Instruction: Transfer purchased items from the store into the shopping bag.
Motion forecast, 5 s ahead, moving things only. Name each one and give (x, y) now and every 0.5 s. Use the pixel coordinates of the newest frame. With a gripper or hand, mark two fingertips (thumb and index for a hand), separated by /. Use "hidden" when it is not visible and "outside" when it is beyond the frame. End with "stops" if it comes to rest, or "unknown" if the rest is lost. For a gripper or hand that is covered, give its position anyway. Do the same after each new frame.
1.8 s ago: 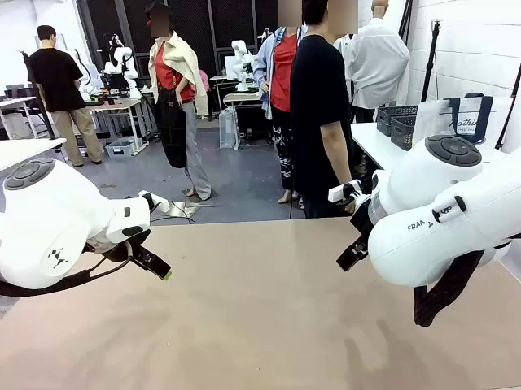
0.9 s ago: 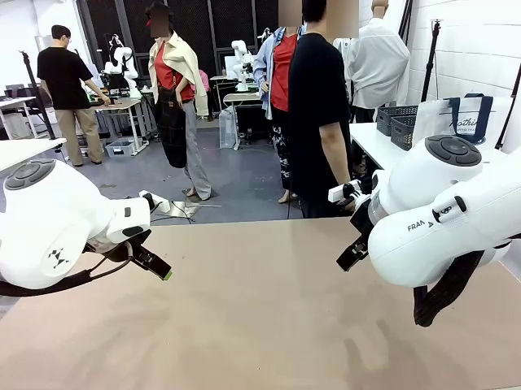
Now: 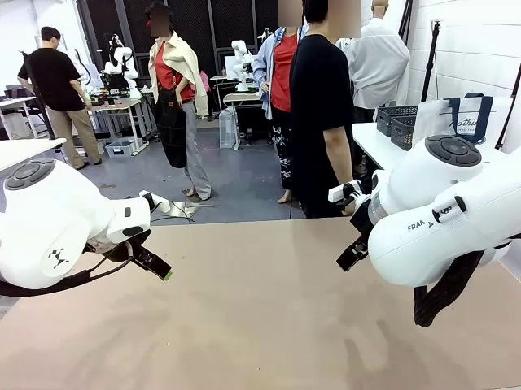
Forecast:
translucent white shopping bag with navy handles: (460, 132) (460, 132) (460, 132) (460, 132) (459, 132) (431, 128) (397, 129) (334, 160) (281, 203) (260, 234) (258, 246)
hand on the left: (360, 208)/(354, 218) (361, 208)/(356, 218) (383, 193)/(383, 205) (416, 157)/(422, 165) (427, 142)/(435, 149) (402, 145)/(411, 143) (361, 148)/(369, 147) (303, 160)/(308, 171) (263, 186)/(264, 201) (247, 210)/(245, 226) (248, 211)/(245, 227)
hand on the right: outside outside outside outside outside (391, 140)/(399, 146) (376, 144)/(382, 153) (337, 163)/(337, 178) (303, 199)/(306, 218) (288, 229)/(297, 252) (294, 219)/(307, 246)

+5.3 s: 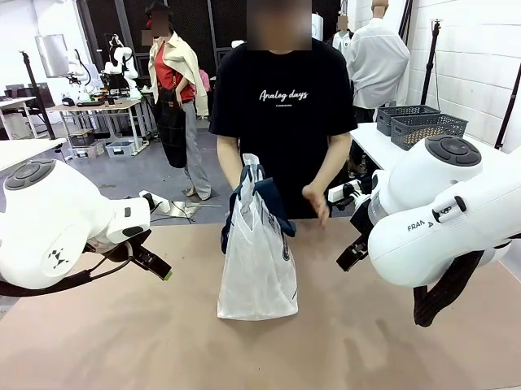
dark gray plastic basket: (428, 132) (428, 132) hidden (428, 132) (428, 132) (428, 132) (428, 132) (429, 131) (429, 130) (430, 129) (438, 118)
hand on the left: (252, 197)/(247, 214) (256, 193)/(254, 210) (266, 196)/(265, 211) (305, 200)/(302, 211) (328, 194)/(326, 206) (346, 188)/(342, 201) (364, 183)/(358, 196) (382, 163)/(382, 175) (399, 143)/(405, 155) (417, 124)/(429, 134) (418, 115)/(431, 123)
hand on the right: (304, 192)/(323, 222) (345, 202)/(351, 218) (347, 202)/(353, 218) (343, 161)/(352, 173) (347, 130)/(355, 141) (366, 123)/(370, 134) (384, 116)/(385, 128) (388, 120)/(390, 131) (392, 124)/(395, 134) (396, 128)/(400, 137) (396, 111)/(406, 124)
robot's left gripper: (168, 277)/(142, 262) (174, 279)/(148, 266) (171, 246)/(143, 235) (175, 202)/(150, 188) (189, 188)/(165, 173) (193, 194)/(168, 180) (211, 189)/(179, 181) (216, 177)/(183, 171) (234, 183)/(199, 178) (248, 179)/(211, 181) (252, 185)/(215, 188)
robot's right gripper: (370, 249)/(342, 269) (358, 260)/(329, 278) (360, 231)/(332, 246) (359, 180)/(332, 195) (344, 158)/(318, 175) (342, 158)/(316, 174) (322, 150)/(286, 159) (323, 140)/(286, 149) (317, 155)/(279, 161) (296, 158)/(258, 158) (292, 172)/(254, 171)

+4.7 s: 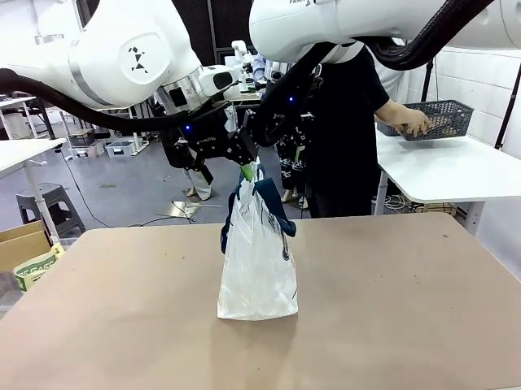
translucent white shopping bag with navy handles: (258, 247) (258, 247) (258, 247) (258, 247) (258, 247) (257, 246) (257, 241) (258, 236) stops
dark gray plastic basket: (436, 120) (440, 116) (430, 131) (420, 155) (411, 179) (409, 209) (414, 235) (419, 248) (421, 256) stops
brown notebook: hidden hidden hidden hidden (406, 186) (402, 213) (404, 236) (408, 248) (409, 255) (409, 255) (398, 228)
yellow utility knife: hidden hidden hidden hidden hidden hidden (420, 229) (422, 239) (422, 247) stops
hand on the left: (419, 118)/(431, 127) (418, 114)/(431, 120) (396, 124)/(409, 132) (378, 139)/(386, 151) (360, 154)/(364, 170) (359, 167)/(359, 189) (361, 186)/(358, 211) (360, 199)/(356, 224) (359, 210)/(354, 231) (359, 206)/(353, 229) (360, 187)/(357, 214)
hand on the right: (394, 119)/(401, 130) (398, 106)/(409, 119) (389, 113)/(399, 126) (384, 128)/(393, 141) (379, 144)/(388, 156) (384, 163)/(397, 178) (388, 182)/(401, 198) (387, 183)/(396, 199) (388, 167)/(384, 184) (400, 219)/(421, 229) (394, 211)/(417, 220)
robot's left gripper: (250, 180)/(213, 183) (252, 189)/(215, 193) (250, 201)/(212, 205) (249, 204)/(212, 208) (248, 205)/(214, 208) (238, 209)/(221, 210) (224, 208)/(224, 208) (209, 212)/(208, 212) (198, 210)/(198, 210) (190, 212)/(190, 212) (193, 211)/(193, 211)
robot's right gripper: (292, 162)/(254, 161) (292, 178)/(254, 177) (295, 185)/(257, 184) (292, 190)/(254, 189) (293, 190)/(256, 189) (283, 198)/(264, 198) (275, 193)/(274, 193) (287, 191)/(286, 191) (305, 192)/(304, 192) (319, 191)/(318, 191) (317, 196)/(317, 196)

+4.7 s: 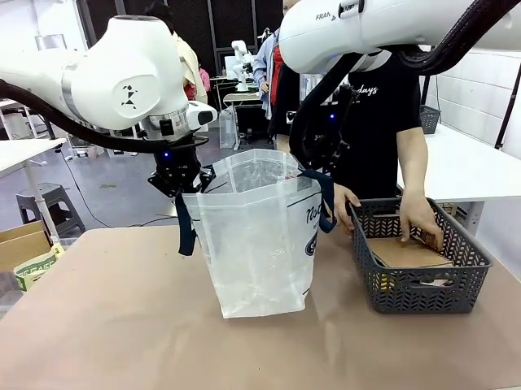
brown notebook: (409, 255) (391, 210) (373, 165) (346, 158) (338, 154) (339, 161) (344, 160) (335, 161) (334, 148) (292, 122) (262, 125)
small clear and yellow stationery bundle: hidden hidden (421, 261) (421, 261) (421, 259) (421, 254) (412, 246) (396, 255) (415, 213) (417, 180) hidden
hand on the left: (359, 205)/(353, 228) (361, 176)/(360, 204) (364, 147)/(368, 180) (339, 149)/(343, 165) (329, 150)/(334, 164) (330, 154)/(335, 168) (332, 154)/(337, 168) (327, 155)/(332, 169) (320, 152)/(326, 164) (278, 119)/(274, 131) (246, 119)/(235, 131)
hand on the right: (405, 241)/(436, 247) (387, 191)/(405, 202) (370, 141)/(374, 158) (396, 191)/(414, 200) (400, 244)/(428, 255) (404, 252)/(433, 263) (404, 238)/(418, 258) (389, 245)/(405, 266) (405, 206)/(420, 222) (405, 169)/(418, 186) (385, 154)/(395, 171)

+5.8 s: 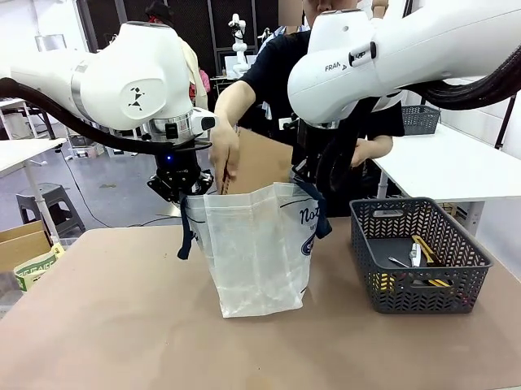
brown notebook: (256, 171) (258, 204) (259, 237) (260, 264) stops
small clear and yellow stationery bundle: hidden hidden hidden (245, 179) (247, 274) (248, 296) stops
yellow utility knife: (424, 249) (424, 249) (424, 249) (424, 249) (424, 249) (424, 249) hidden hidden hidden (435, 258) (439, 229)
white marker with blue cap: (416, 257) (416, 257) (416, 257) (416, 257) (416, 257) (416, 257) hidden hidden (437, 258) (437, 254) (440, 222)
hand on the left: (233, 175)/(221, 189) (228, 154)/(219, 168) (223, 133)/(217, 147) (221, 128)/(217, 140) (233, 148)/(227, 161) (292, 148)/(291, 161) (371, 207)/(383, 221) (419, 258)/(436, 271) (411, 254)/(409, 272) (409, 250)/(404, 270) (412, 252)/(408, 271)
hand on the right: (344, 150)/(349, 165) (307, 153)/(315, 168) (271, 156)/(281, 171) (242, 173)/(255, 183) (224, 171)/(237, 189) (335, 175)/(350, 190) (387, 215)/(408, 228) (409, 250)/(447, 264) (418, 253)/(447, 266) (424, 256)/(446, 265) (429, 229)/(450, 234)

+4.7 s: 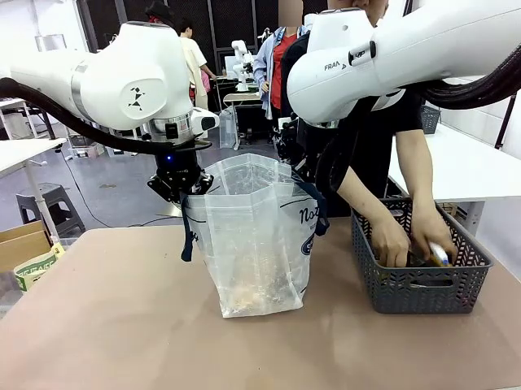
yellow utility knife: (435, 258) (441, 210) (436, 196) (429, 180) (355, 155) (264, 128) (252, 158) (256, 234) (260, 267) (262, 280) (262, 280)
white marker with blue cap: (437, 253) (441, 202) (438, 189) (436, 176) (362, 154) (269, 130) (260, 167) (261, 249) (257, 282) (256, 295) (256, 295)
black stapler: (409, 263) (409, 265) (409, 266) (415, 231) (340, 187) (244, 140) (231, 174) (252, 280) (264, 286) (269, 288) (269, 288)
hand on the left: (408, 248)/(402, 270) (415, 255)/(412, 272) (418, 258)/(418, 274) (422, 221)/(416, 244) (346, 178)/(333, 199) (251, 132)/(231, 149) (238, 158)/(219, 179) (239, 154)/(232, 180) (275, 129)/(279, 152) (365, 183)/(365, 205) (398, 241)/(396, 260)
hand on the right: (427, 258)/(446, 264) (430, 210)/(453, 214) (428, 197)/(449, 202) (424, 177)/(436, 191) (355, 149)/(360, 166) (269, 118)/(269, 139) (255, 167)/(268, 180) (251, 172)/(257, 193) (319, 153)/(322, 168) (392, 229)/(413, 238) (414, 263)/(437, 280)

